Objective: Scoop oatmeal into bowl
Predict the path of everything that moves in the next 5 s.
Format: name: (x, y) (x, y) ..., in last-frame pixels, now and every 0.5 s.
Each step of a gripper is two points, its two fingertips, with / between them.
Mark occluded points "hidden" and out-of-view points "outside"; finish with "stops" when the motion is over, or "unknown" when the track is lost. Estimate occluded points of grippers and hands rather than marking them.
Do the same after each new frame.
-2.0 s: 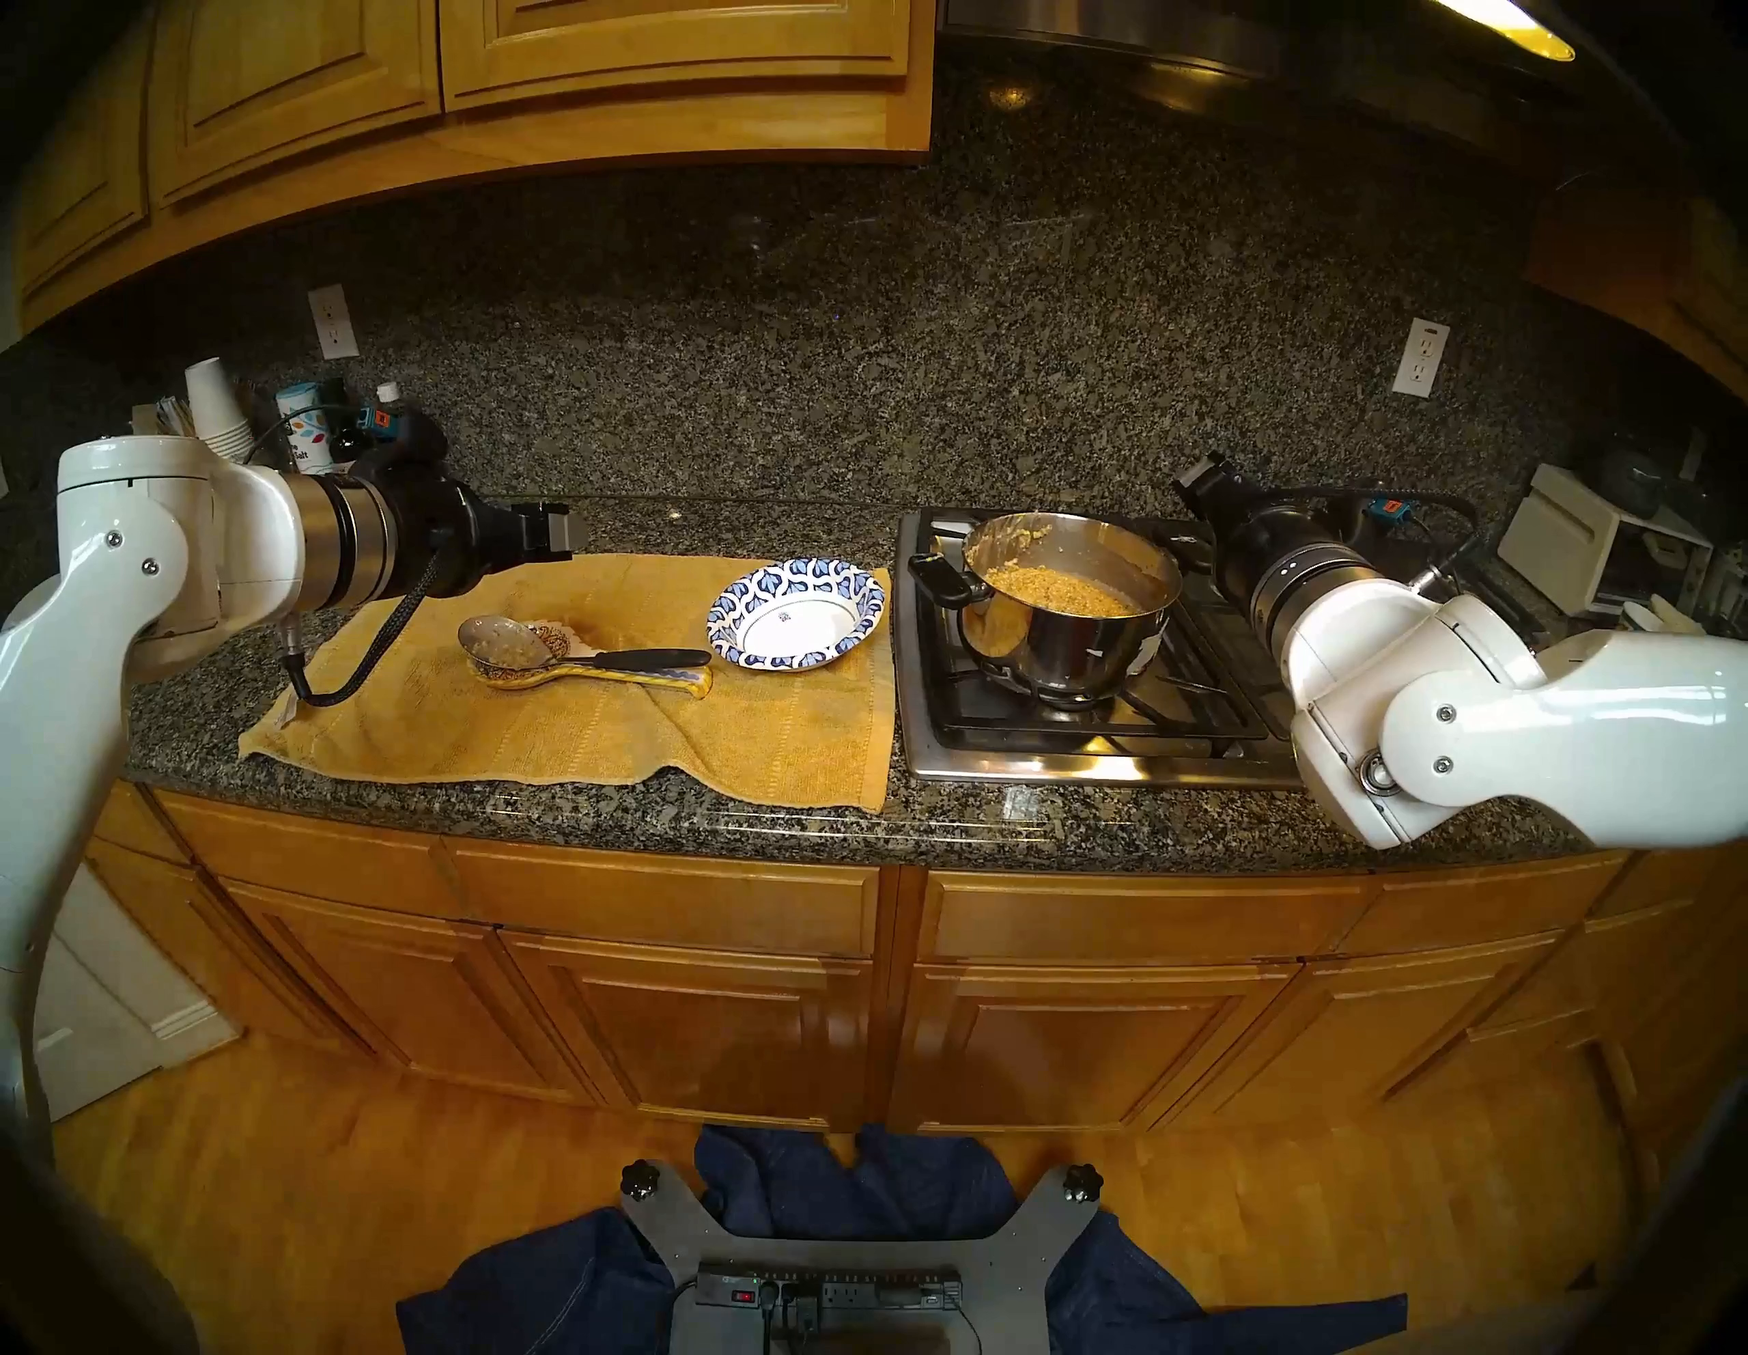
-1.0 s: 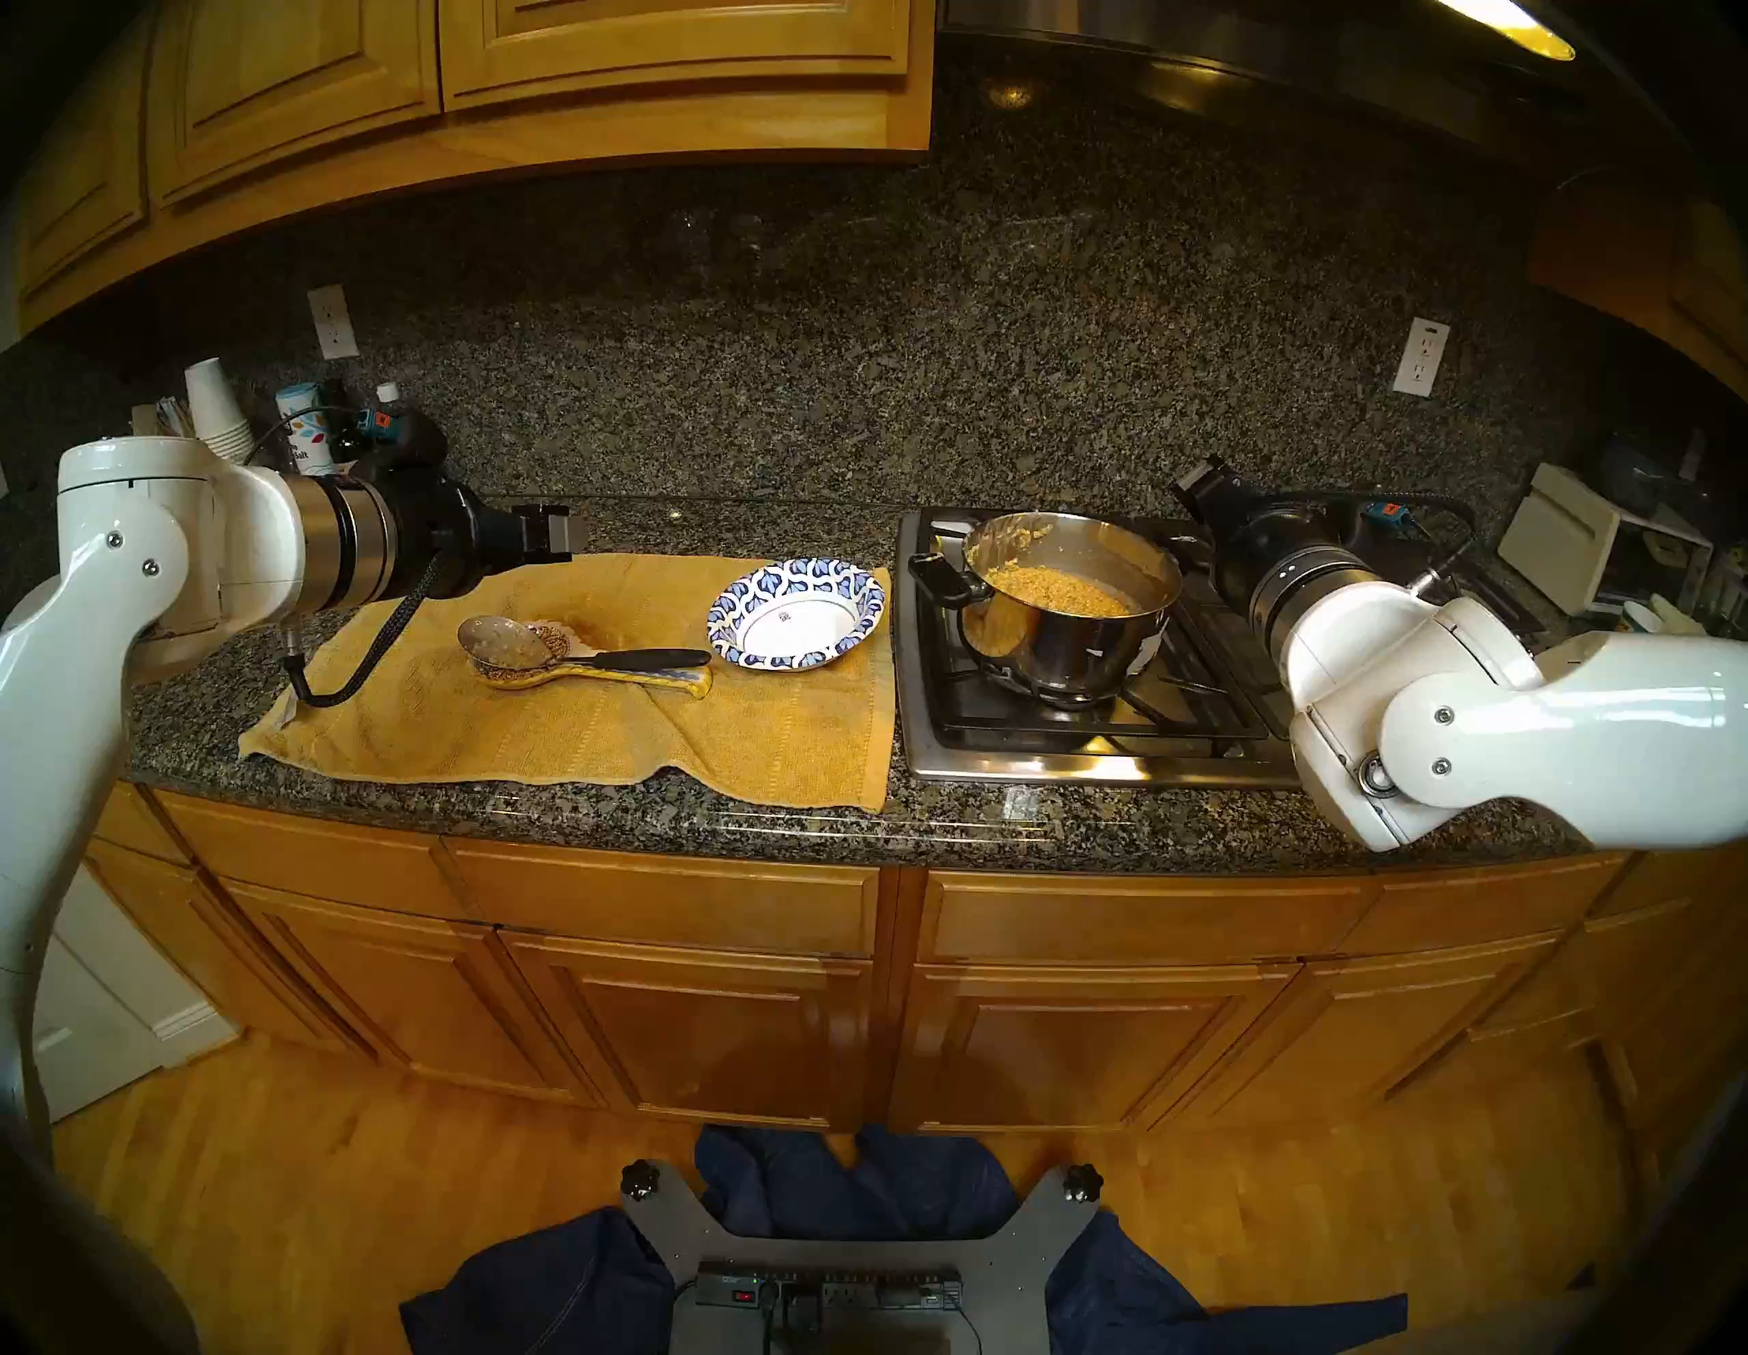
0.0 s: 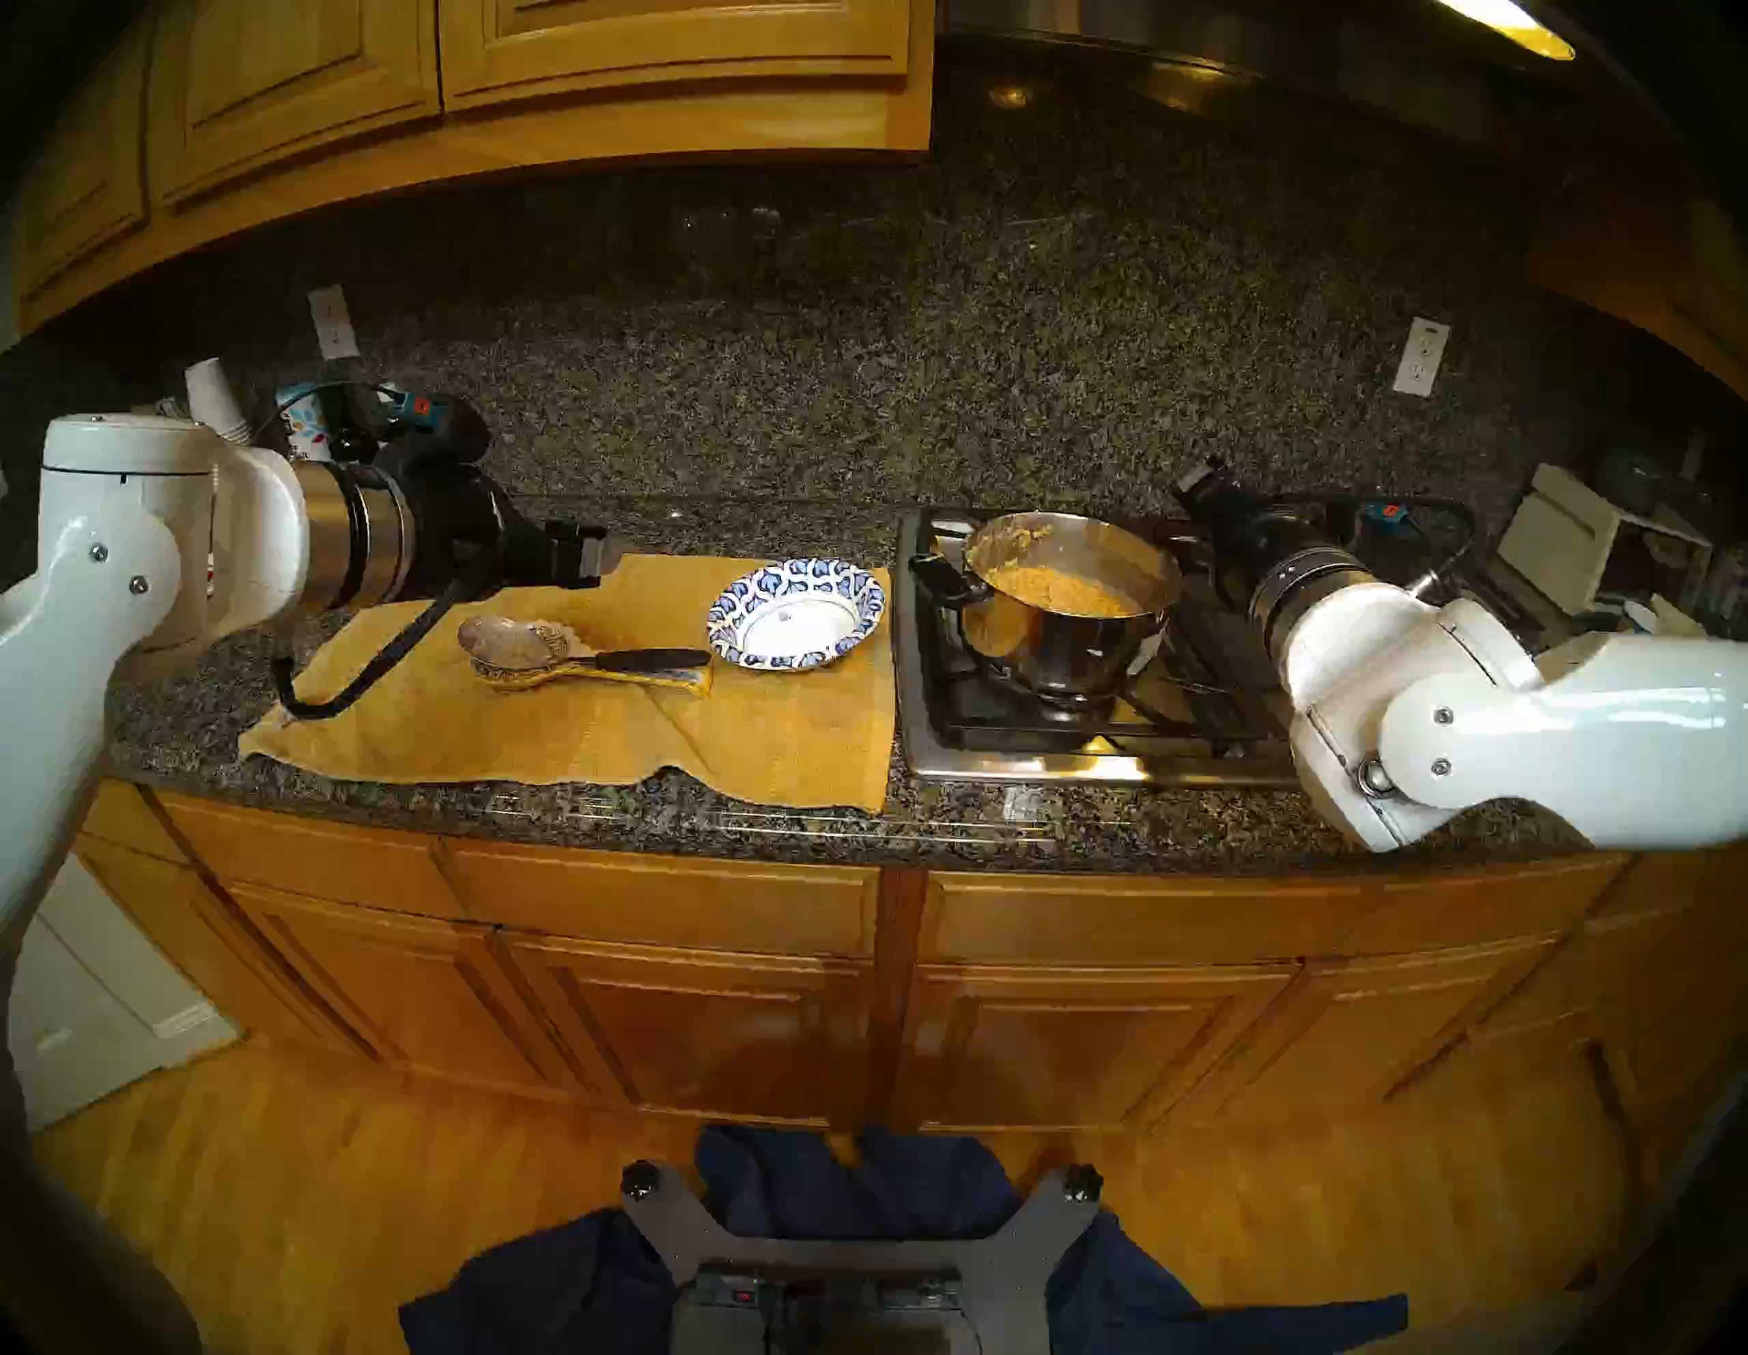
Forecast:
robot's left gripper: (499, 524)/(586, 547) (493, 574)/(576, 626) (543, 621)/(609, 692) (565, 630)/(618, 711) (602, 611)/(647, 698) (619, 597)/(654, 685) (637, 604)/(657, 693) (651, 594)/(665, 682) (658, 584)/(667, 672) (656, 585)/(662, 672) (644, 578)/(649, 664)

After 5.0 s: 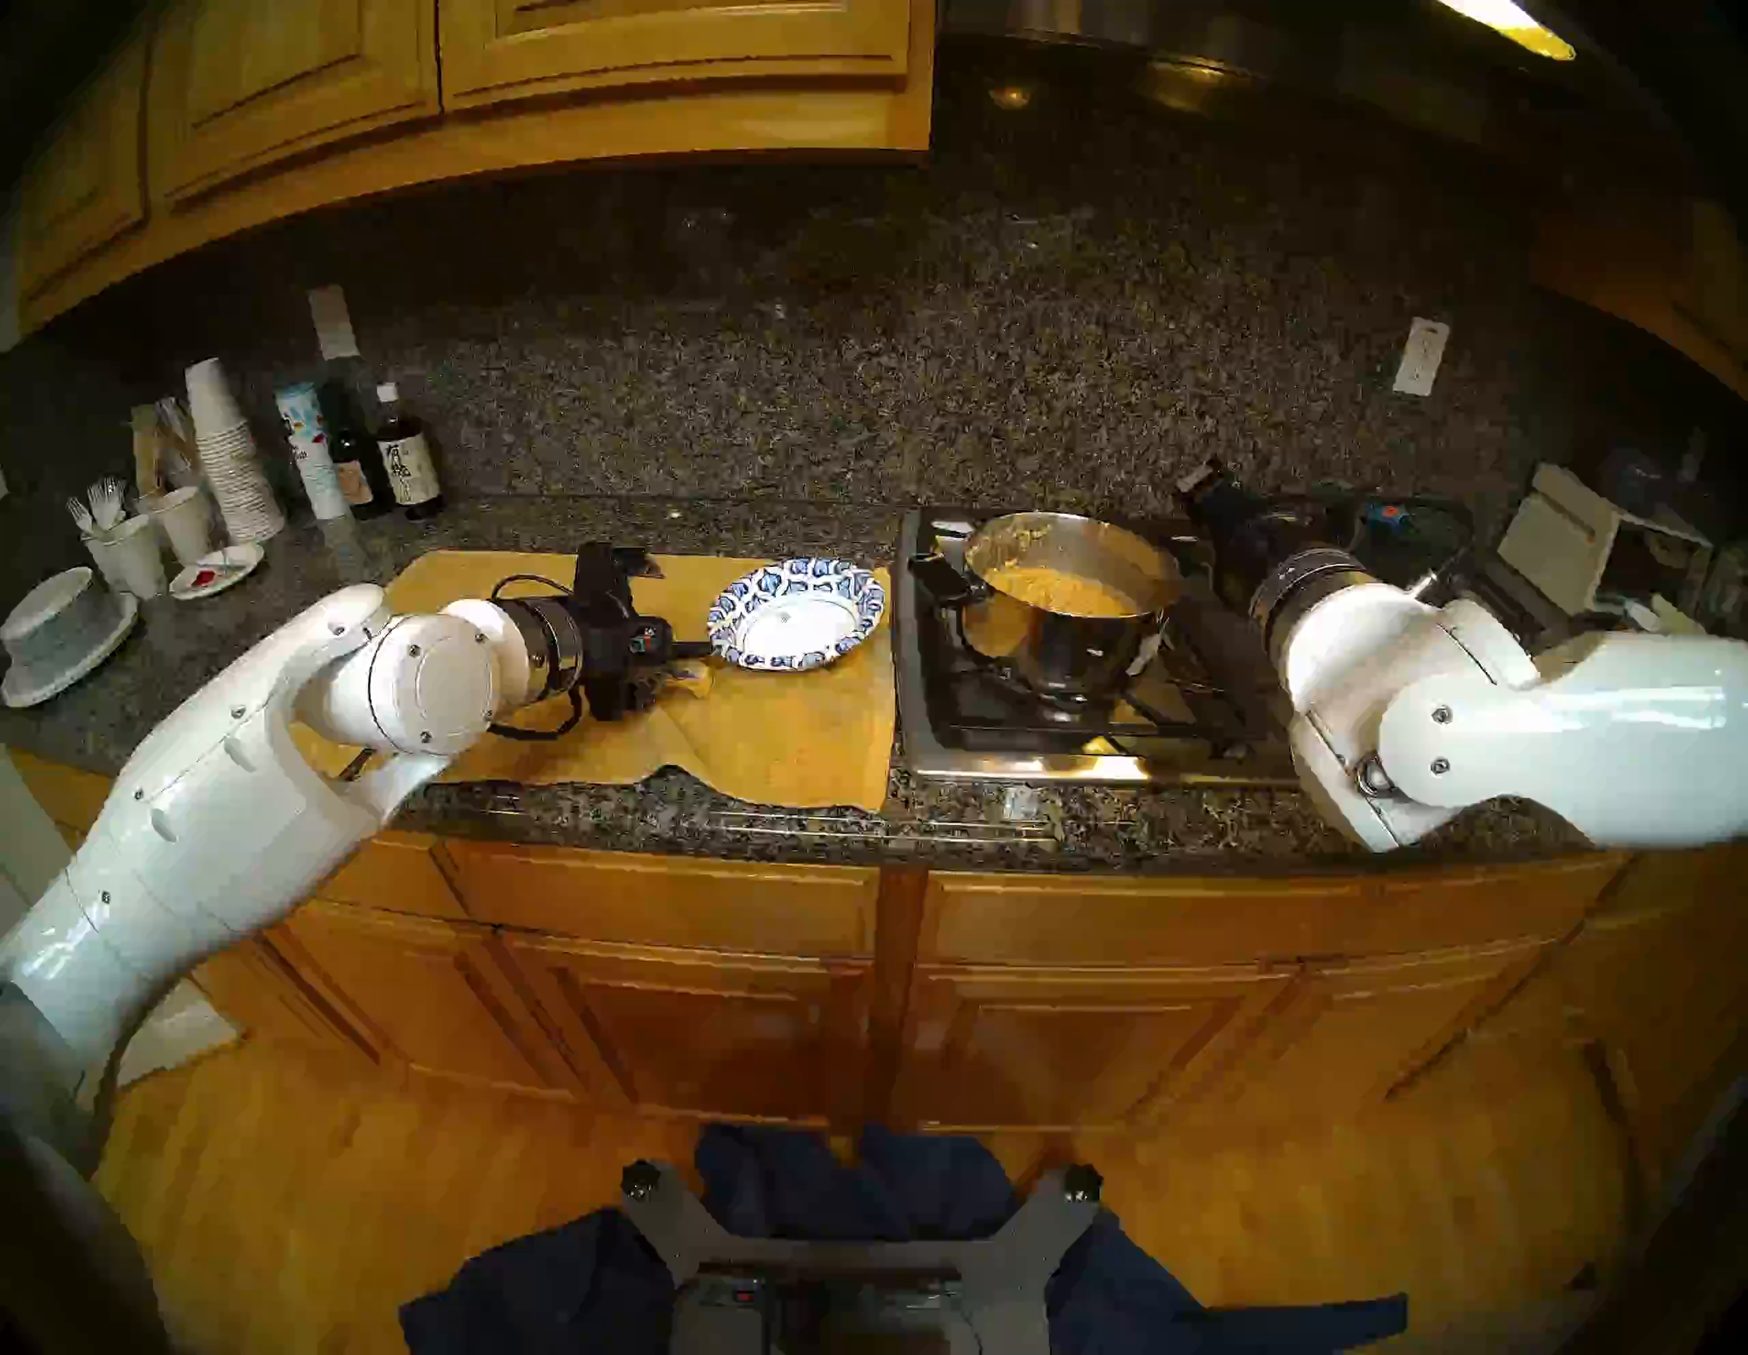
metal serving spoon with black handle: (585, 647) (586, 646) (587, 645) (585, 638) (580, 621) (575, 605) (572, 584) (609, 562) (670, 524) (768, 502) (890, 497)
robot's left gripper: (644, 578)/(649, 664) (659, 586)/(663, 672) (659, 589)/(663, 675) (662, 643)/(662, 667) (651, 645)/(651, 651) (637, 623)/(637, 629) (627, 604)/(627, 610) (664, 583)/(664, 589) (727, 549)/(728, 555) (791, 516)/(792, 523) (900, 509)/(901, 514)

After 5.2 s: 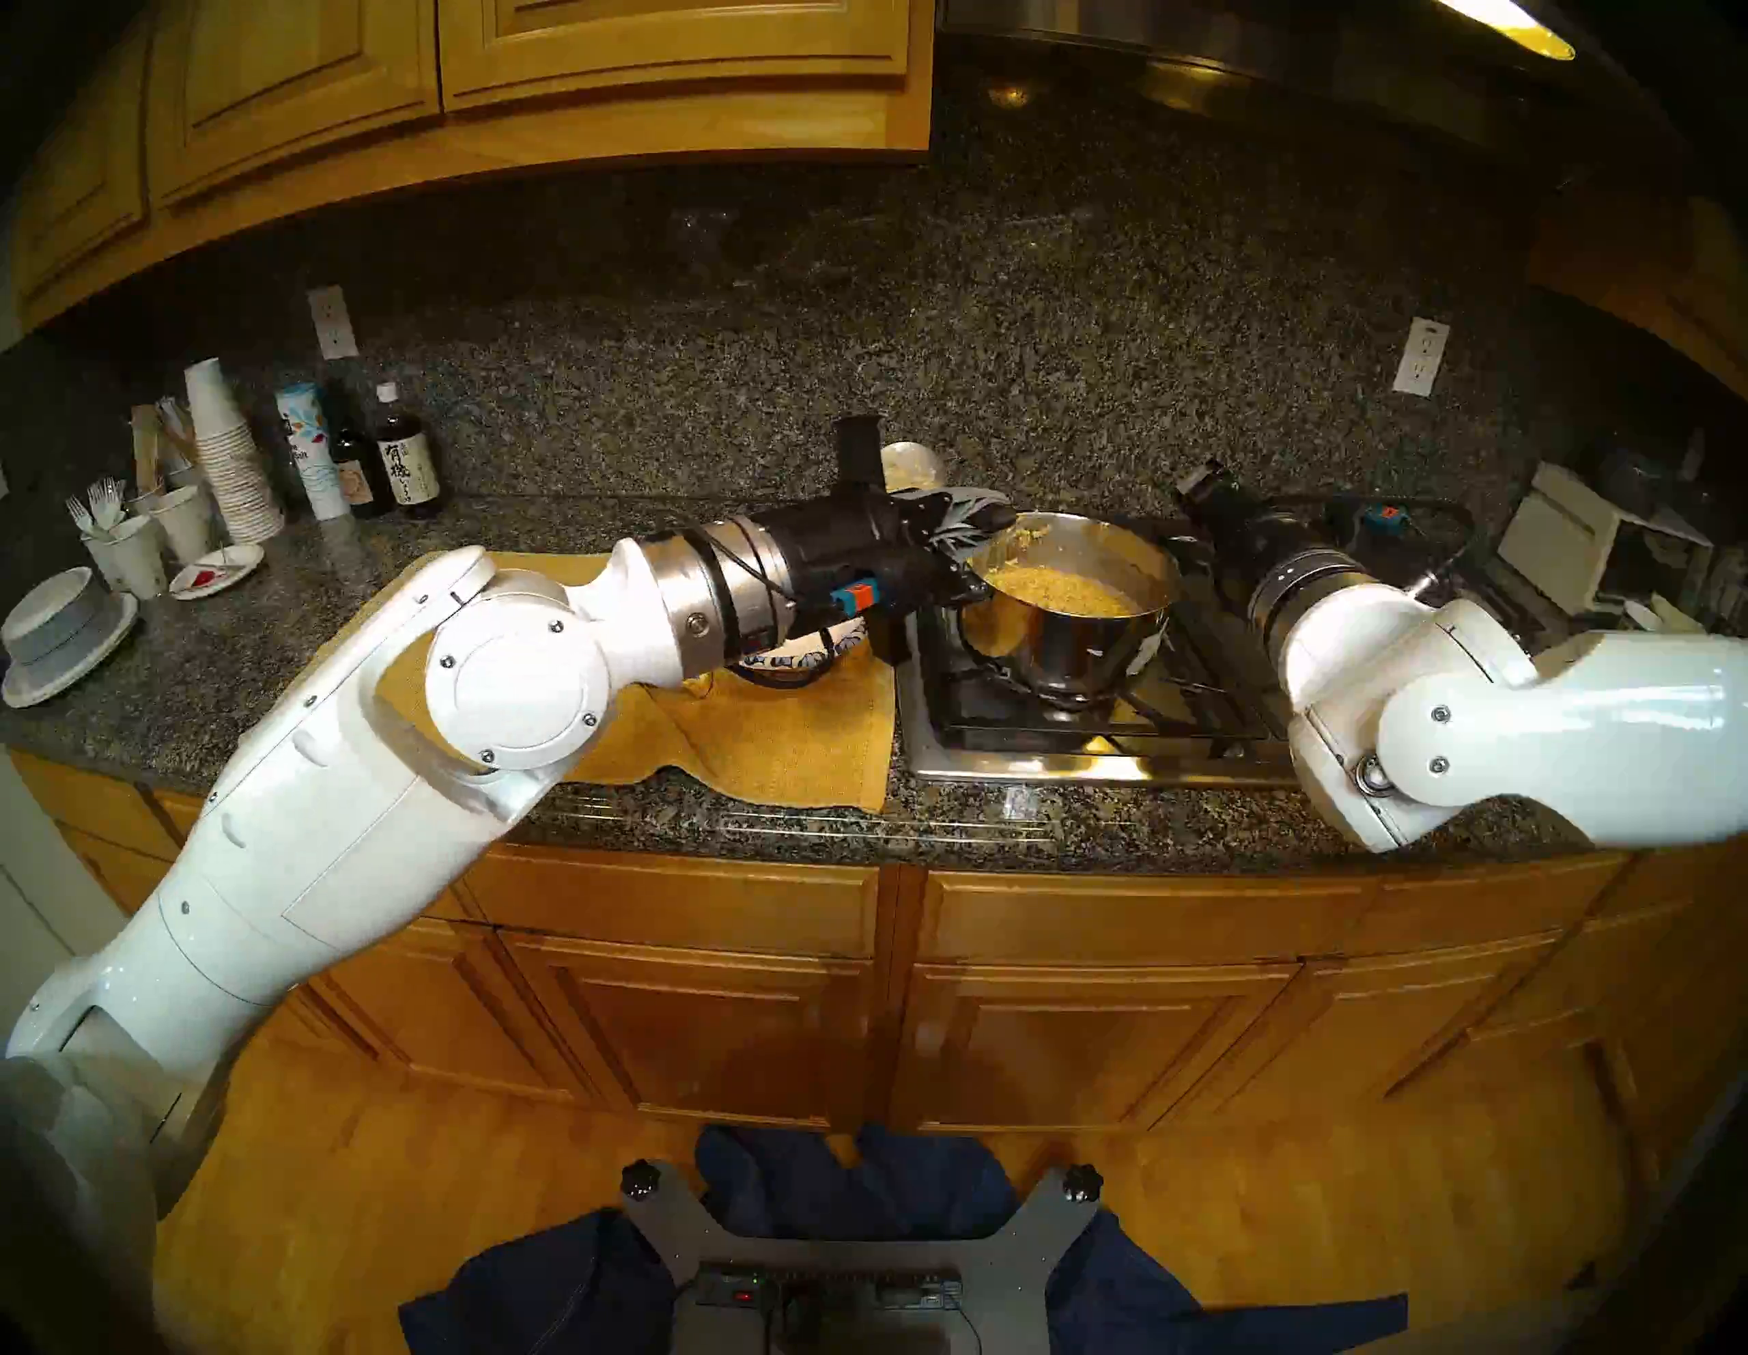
metal serving spoon with black handle: (940, 494) (1054, 519) (1109, 519) (1116, 541) (1112, 568) (1106, 584) (1106, 596) stops
robot's left gripper: (958, 517)/(958, 522) (1068, 533)/(1068, 539) (1130, 464)/(1132, 470) (1165, 453)/(1168, 457) (1158, 457)/(1161, 460) (1144, 521)/(1146, 524) (1128, 574)/(1130, 577) (1075, 541)/(1124, 627) (1035, 476)/(1090, 563) (815, 355)/(884, 424) (576, 350)/(657, 398)

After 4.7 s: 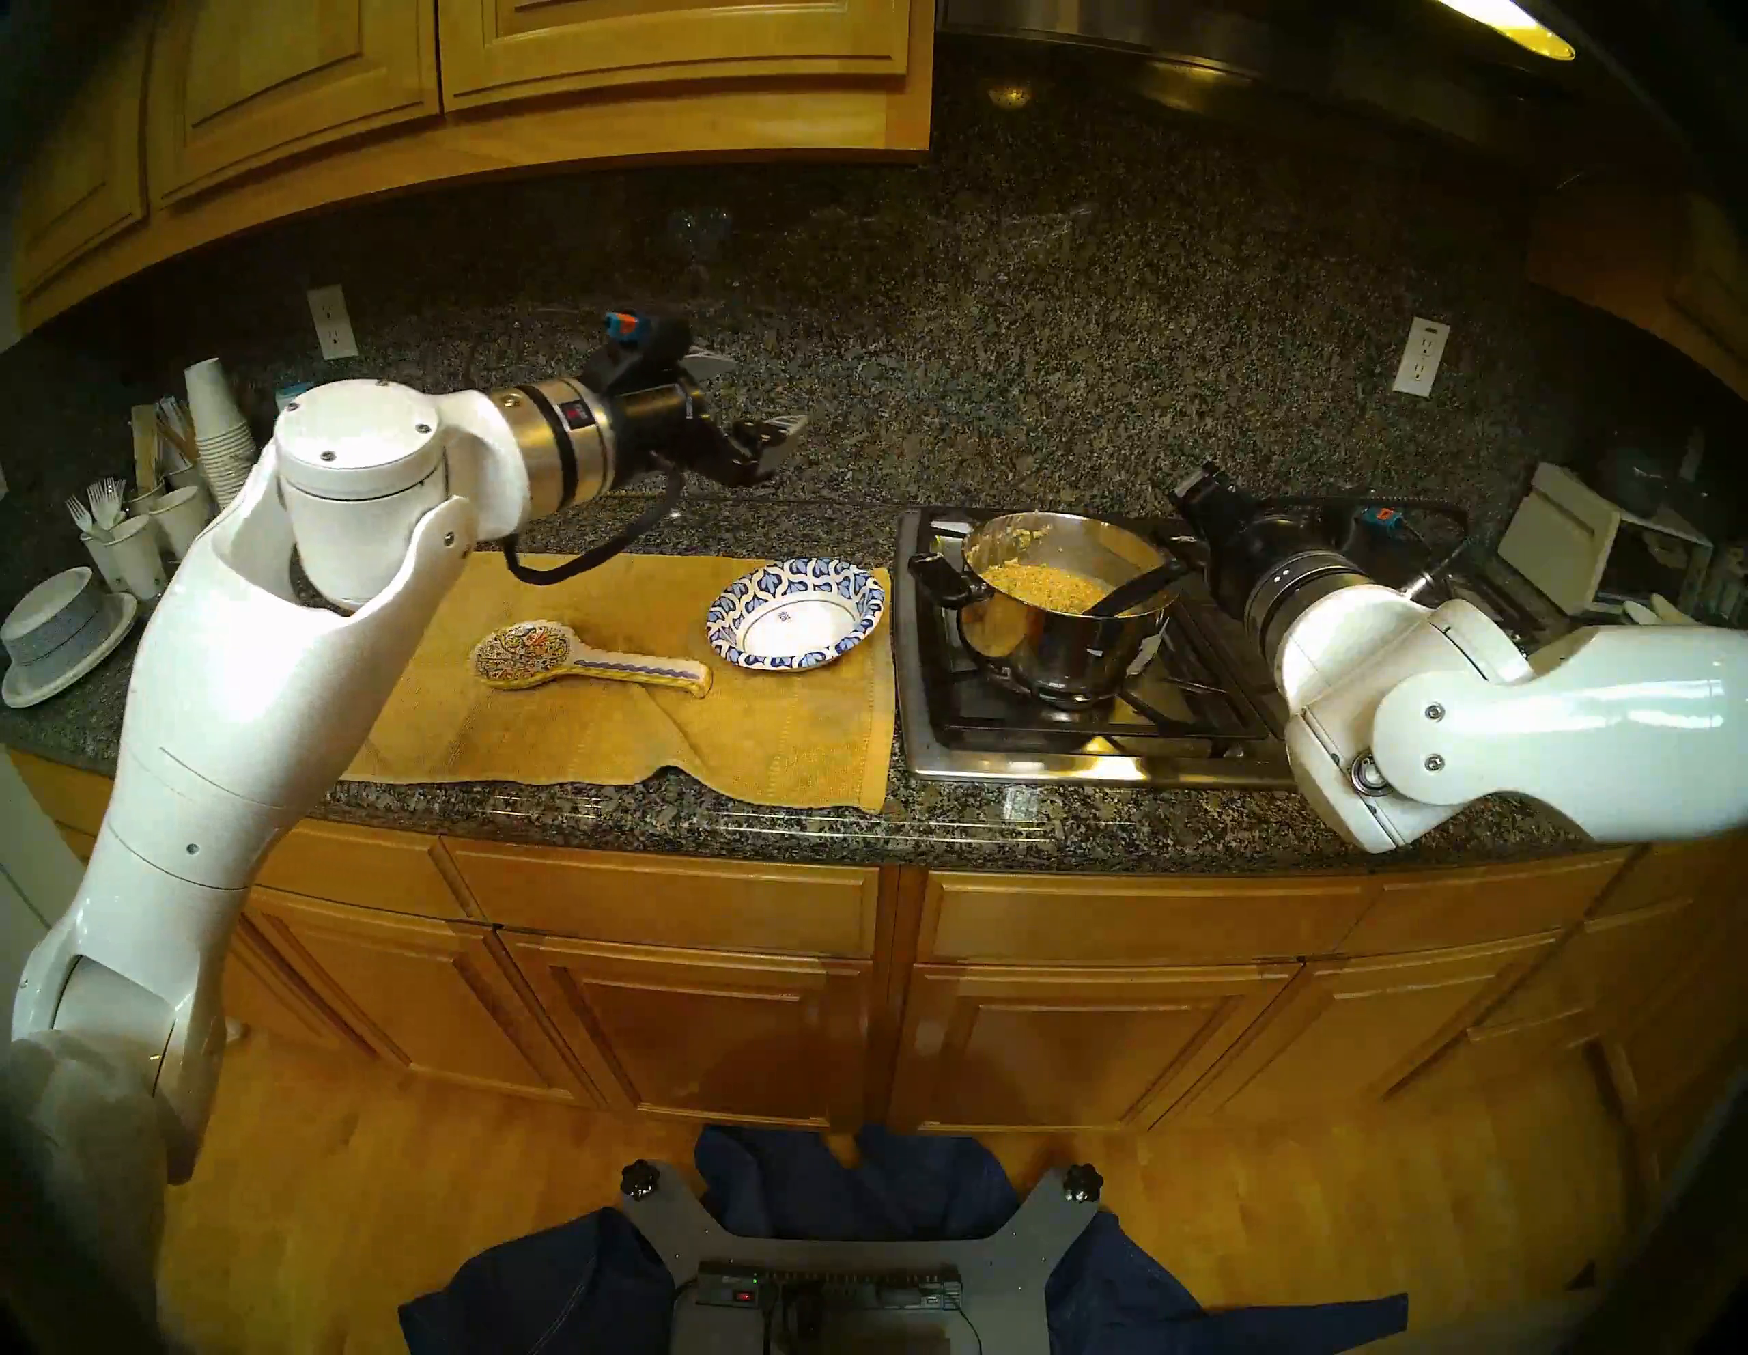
robot's left gripper: (687, 363)/(759, 419) (544, 353)/(630, 396) (534, 388)/(622, 427) stops
robot's right gripper: (1262, 571)/(1207, 499) (1263, 570)/(1208, 497) (1267, 569)/(1213, 497) (1276, 574)/(1219, 502) (1294, 556)/(1227, 486) (1257, 529)/(1176, 475) (1192, 527)/(1102, 484) (1177, 542)/(1085, 505) (1218, 536)/(1127, 498) (1206, 530)/(1113, 496) (1193, 553)/(1101, 523)

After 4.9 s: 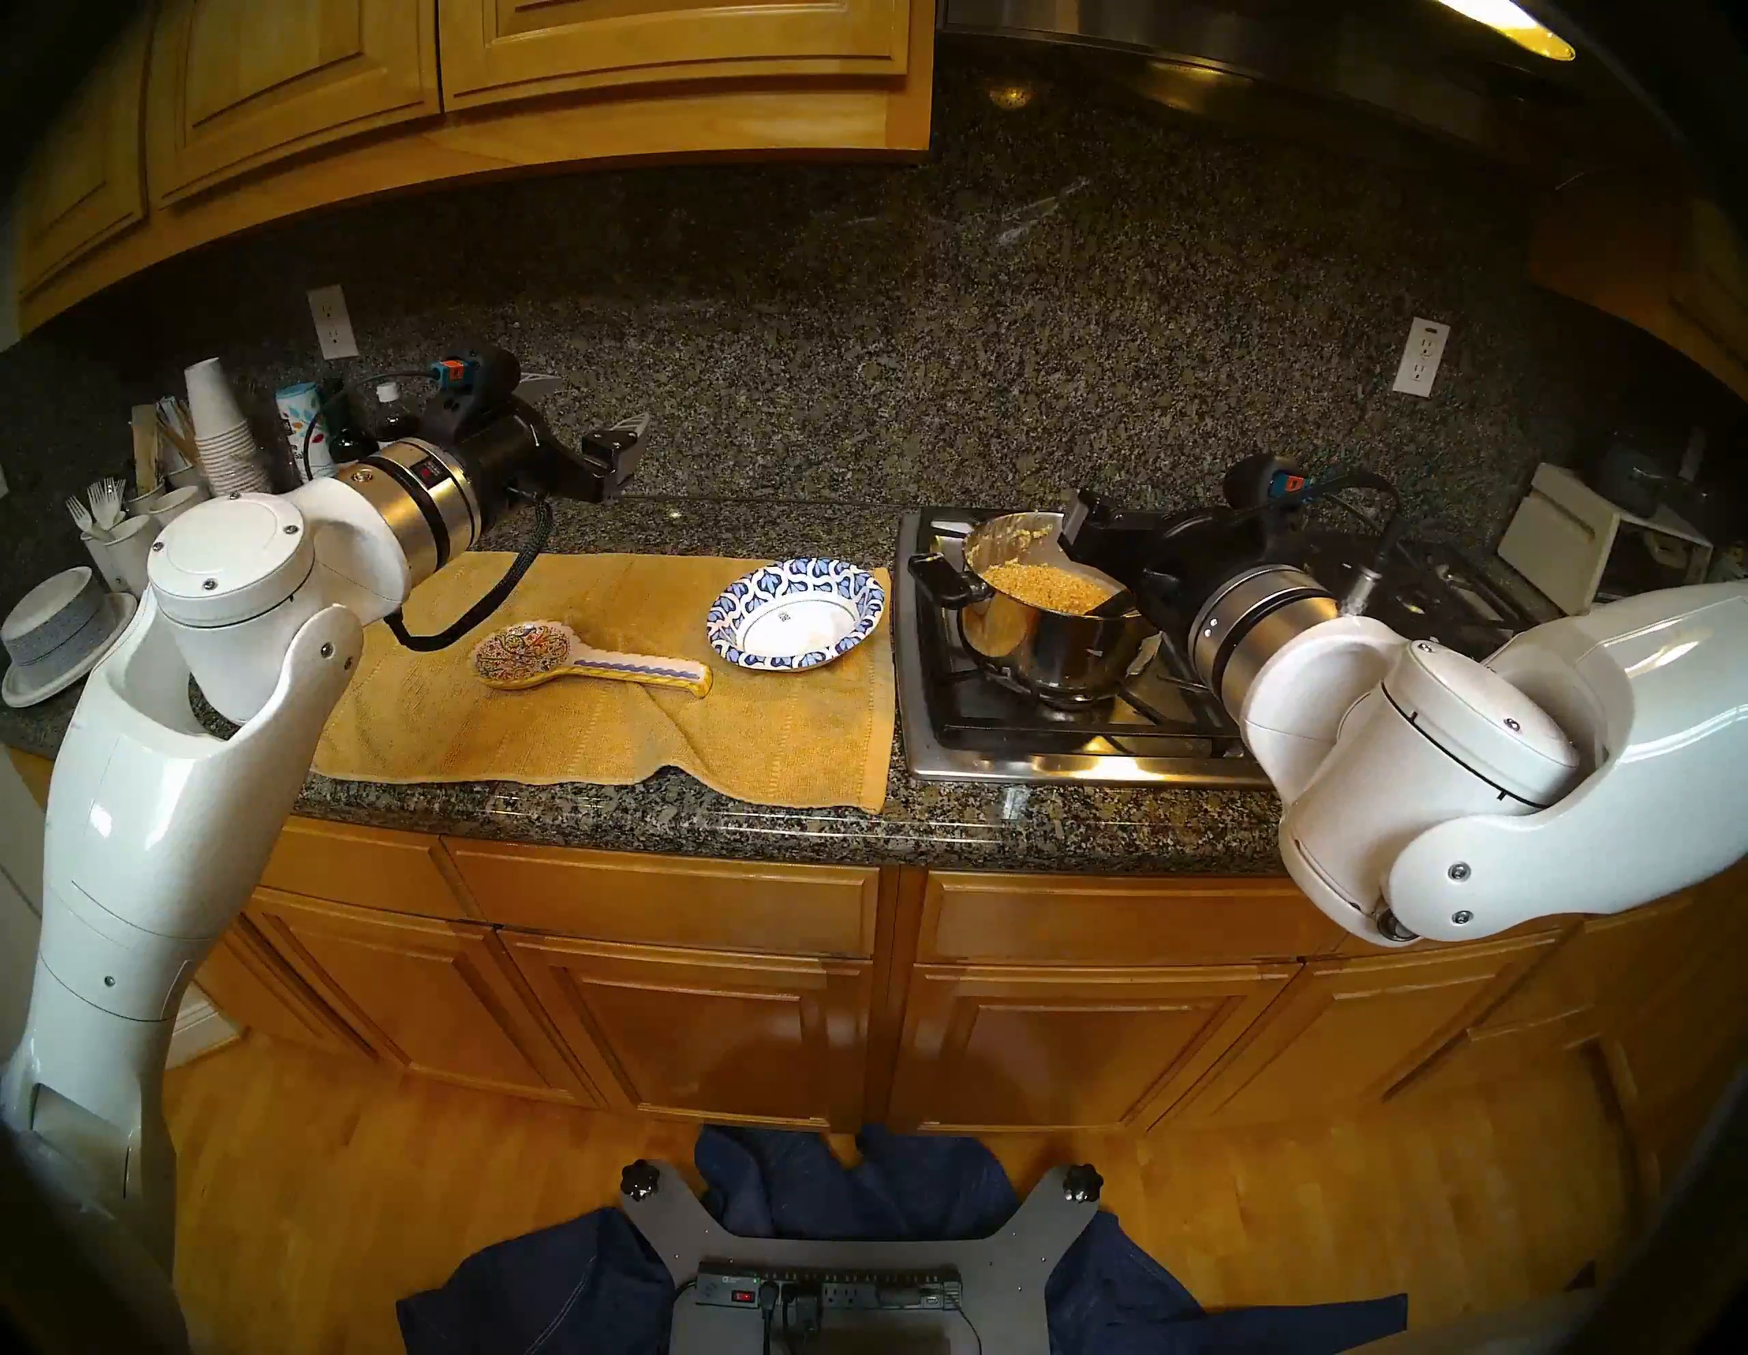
robot's right gripper: (1193, 546)/(1101, 515) (1187, 574)/(1096, 544) (1171, 609)/(1083, 579) (1171, 644)/(1086, 612) (1161, 658)/(1107, 638) (1180, 638)/(1110, 612) (1186, 629)/(1123, 607) (1163, 621)/(1160, 620) (1246, 641)/(1172, 615) (1276, 613)/(1198, 584) (1260, 586)/(1179, 557)

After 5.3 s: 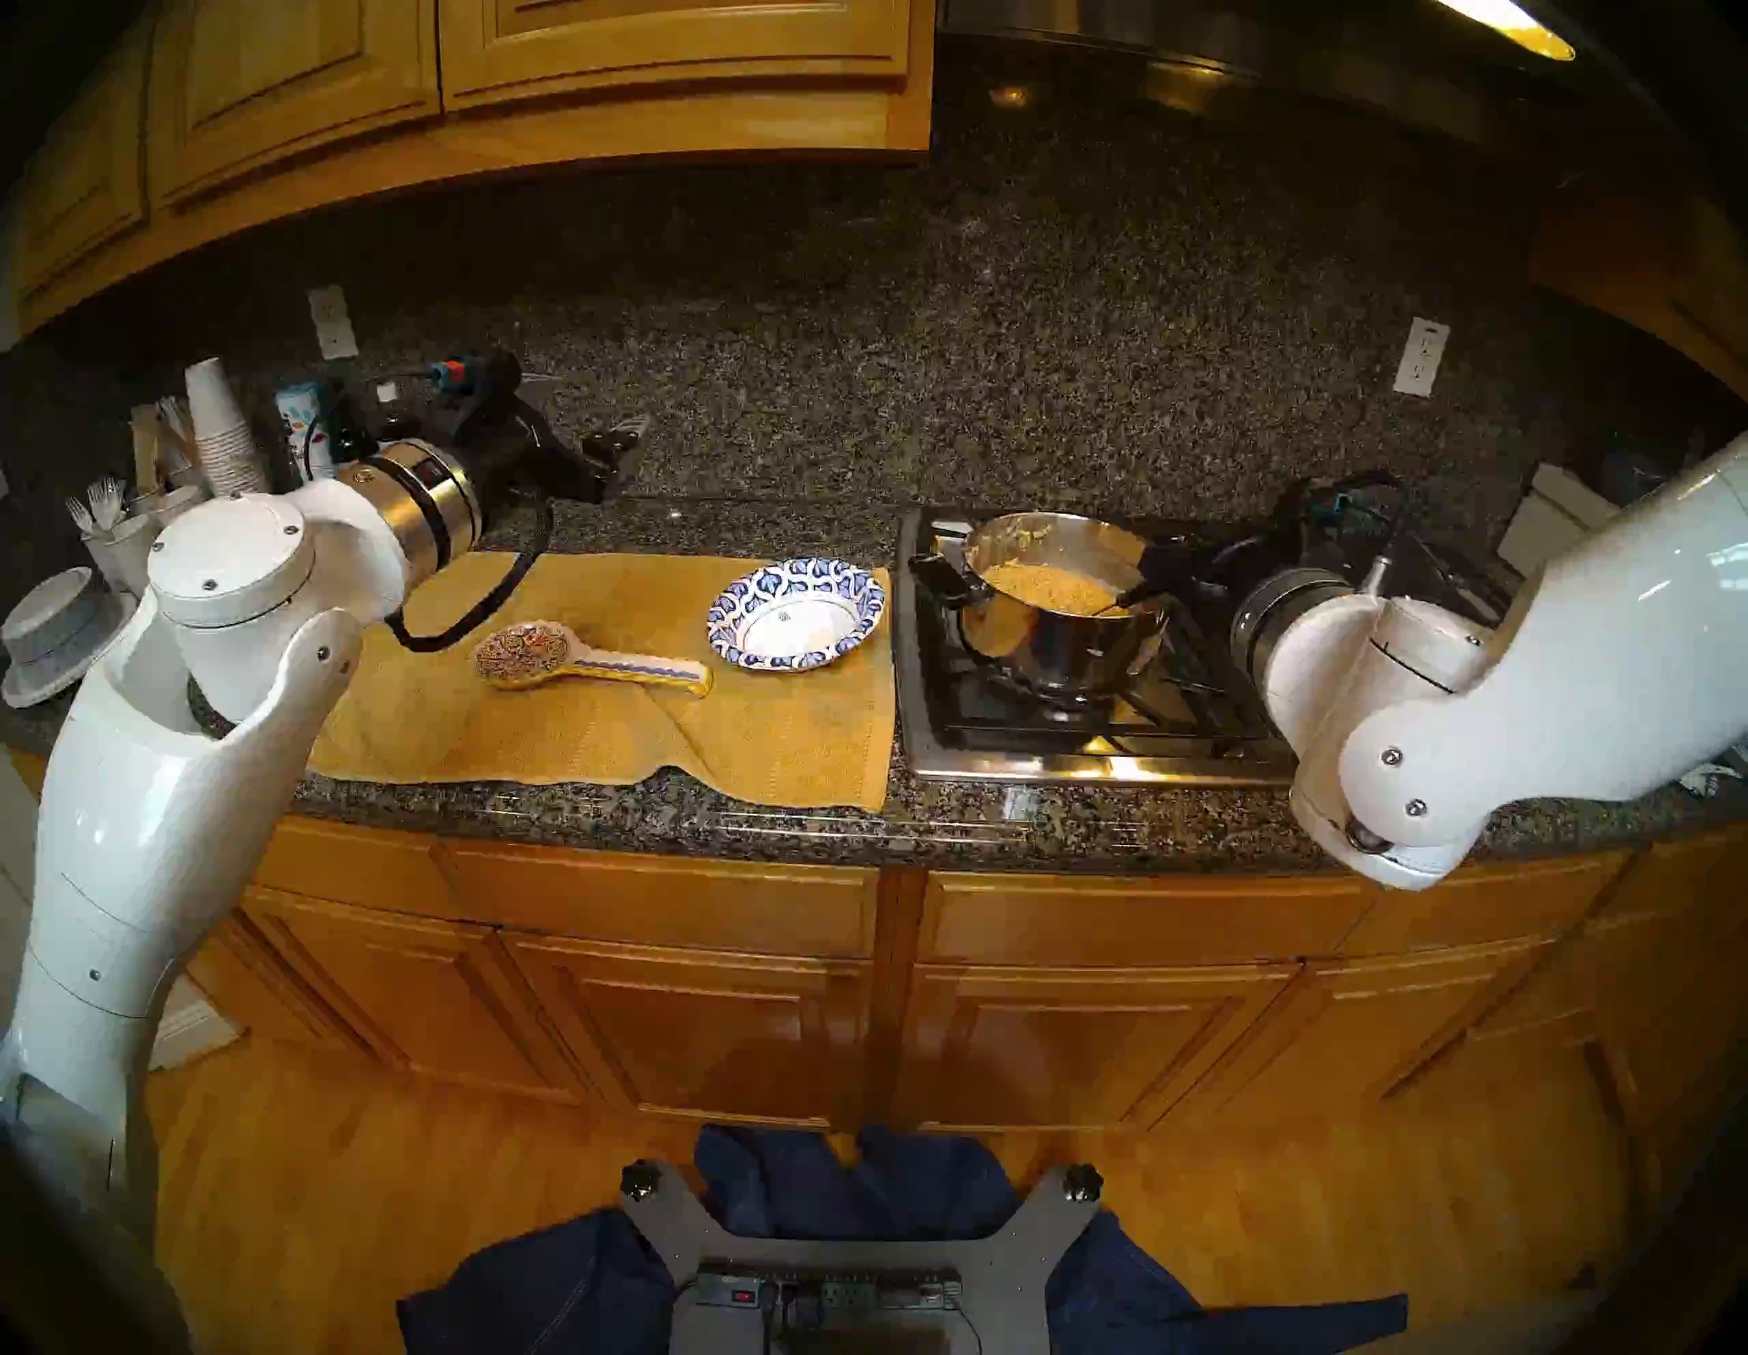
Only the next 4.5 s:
metal serving spoon with black handle: (1123, 598) (1123, 604) (1120, 604) (1115, 600) (1111, 597) (1110, 598) (1113, 600) (1110, 596) (1099, 590) (1090, 585)
robot's right gripper: (1253, 579)/(1185, 555) (1237, 588)/(1190, 572) (1225, 588)/(1188, 575) (1205, 584)/(1201, 583) (1217, 577)/(1188, 566) (1212, 573)/(1172, 558) (1231, 582)/(1180, 561) (1225, 573)/(1196, 560) (1210, 565)/(1200, 560) (1175, 537)/(1165, 533)

